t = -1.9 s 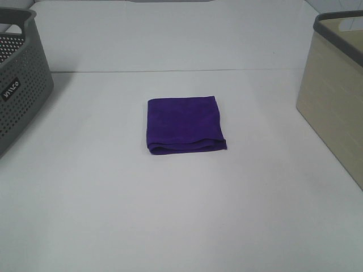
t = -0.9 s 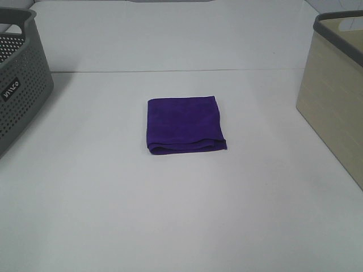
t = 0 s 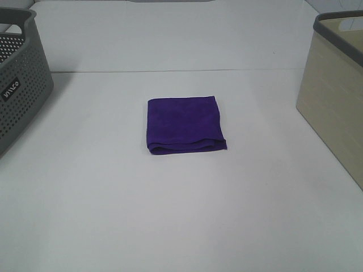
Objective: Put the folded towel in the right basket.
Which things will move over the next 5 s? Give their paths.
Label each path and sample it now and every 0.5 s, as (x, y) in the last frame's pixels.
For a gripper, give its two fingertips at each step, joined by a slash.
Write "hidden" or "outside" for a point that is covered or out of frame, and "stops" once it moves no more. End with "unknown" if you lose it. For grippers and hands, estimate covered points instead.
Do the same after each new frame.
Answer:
folded purple towel: (185, 125) (185, 125) (185, 125) (185, 125) (185, 125) (185, 125) (185, 125) (185, 125) (185, 125) (185, 125) (162, 130)
black robot gripper: outside outside outside outside outside (290, 41)/(339, 63) (236, 68)/(277, 82) (210, 89)/(245, 100) (203, 100)/(235, 113) (198, 105)/(229, 118) (173, 115)/(186, 120)

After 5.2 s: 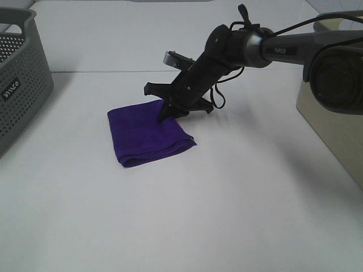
folded purple towel: (149, 133) (172, 111) (281, 42) hidden hidden hidden hidden hidden hidden hidden hidden
black robot gripper: (159, 121)/(162, 121) (166, 94)/(169, 93) outside outside outside outside outside outside outside outside outside

